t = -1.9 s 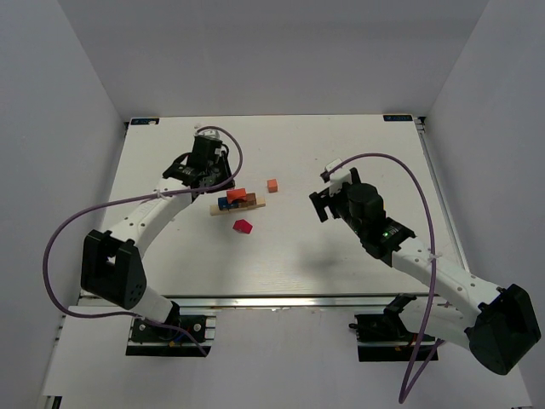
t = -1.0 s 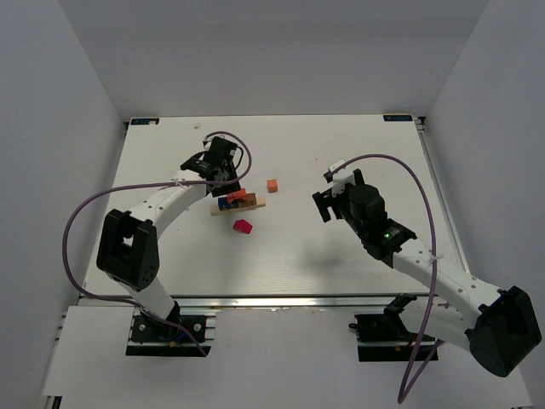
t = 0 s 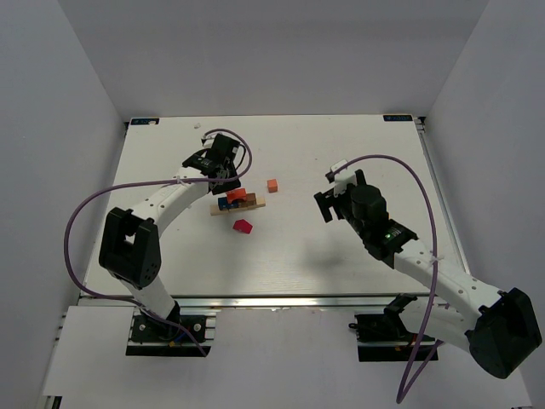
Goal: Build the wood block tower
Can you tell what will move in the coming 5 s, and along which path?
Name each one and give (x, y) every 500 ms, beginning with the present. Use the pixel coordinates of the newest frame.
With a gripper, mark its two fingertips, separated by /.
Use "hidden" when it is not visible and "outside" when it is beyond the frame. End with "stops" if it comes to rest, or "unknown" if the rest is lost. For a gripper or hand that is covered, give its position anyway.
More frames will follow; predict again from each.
robot's left gripper: (224, 189)/(234, 186) (226, 190)/(236, 187) (223, 193)/(233, 190) (224, 194)/(233, 190) (225, 192)/(235, 189) (225, 192)/(236, 189) (225, 191)/(238, 187) (224, 189)/(238, 184) (203, 174)/(230, 163) (171, 187)/(195, 173) (167, 190)/(191, 177)
robot's right gripper: (322, 198)/(347, 184) (323, 198)/(348, 184) (322, 199)/(348, 184) (322, 199)/(347, 184) (322, 199)/(347, 184) (322, 199)/(347, 185) (322, 200)/(347, 185) (322, 201)/(346, 186) (307, 213)/(325, 191) (278, 195)/(277, 170) (275, 195)/(274, 176)

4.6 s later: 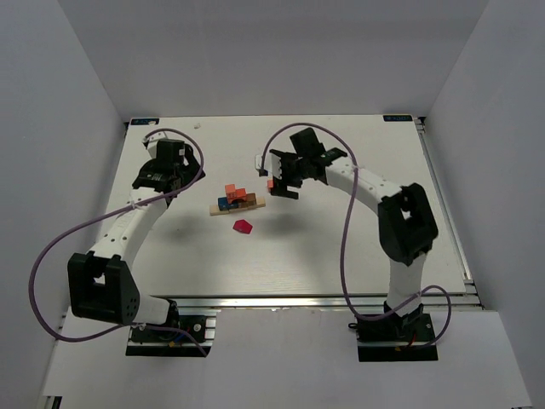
orange cube: (272, 186) (272, 186) (272, 187) (271, 184) (258, 183) (247, 184) (243, 186) (241, 187) stops
robot's left gripper: (170, 187)/(195, 173) (167, 190)/(191, 177) (167, 194)/(190, 181) (168, 194)/(192, 181) (171, 196)/(195, 184) stops
robot's right gripper: (278, 195)/(277, 170) (275, 195)/(274, 176) (273, 190)/(272, 180) (272, 191)/(271, 183) (258, 181)/(257, 171) (248, 191)/(247, 181) (245, 191)/(244, 182) (243, 195)/(243, 186) stops

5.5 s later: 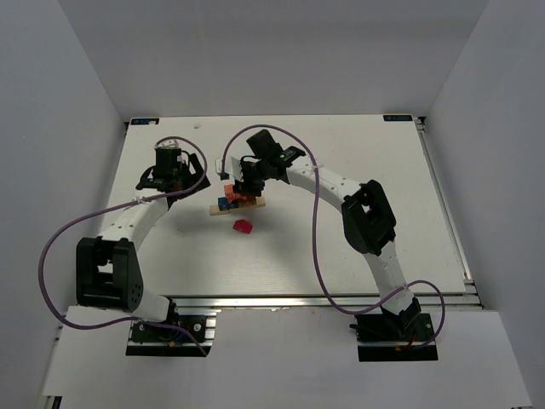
red pentagonal block: (243, 227) (243, 227) (243, 227) (243, 227) (243, 227) (243, 227) (243, 227) (243, 227) (242, 227) (236, 214) (230, 189)
robot's left gripper: (183, 193)/(206, 182) (193, 196)/(217, 188) (194, 198)/(219, 190) (198, 198)/(223, 192) (194, 199)/(219, 192) (171, 194)/(196, 181) (164, 199)/(188, 183) stops
robot's right gripper: (241, 195)/(239, 180) (241, 199)/(238, 178) (244, 198)/(241, 171) (255, 190)/(262, 163) (260, 189)/(269, 163) (252, 205)/(263, 181) (243, 234)/(252, 213) (240, 231)/(249, 212) (239, 230)/(243, 221) (235, 217)/(238, 207) (230, 189)/(231, 179)

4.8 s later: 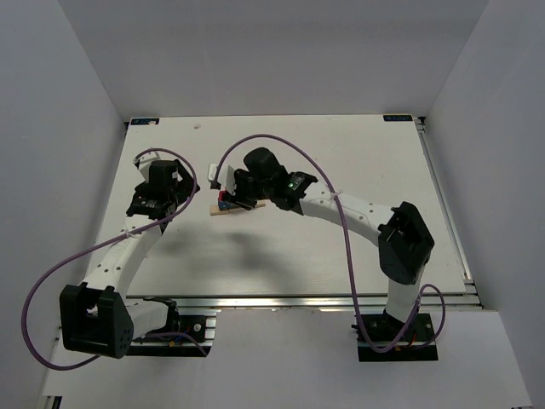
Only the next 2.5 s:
red pentagonal block: (228, 194) (233, 182) (234, 183) stops
robot's right gripper: (229, 201)/(230, 191) (234, 186)/(233, 176) (234, 187)/(233, 177) (234, 188)/(233, 177) (234, 190)/(232, 175) (237, 176)/(241, 146)

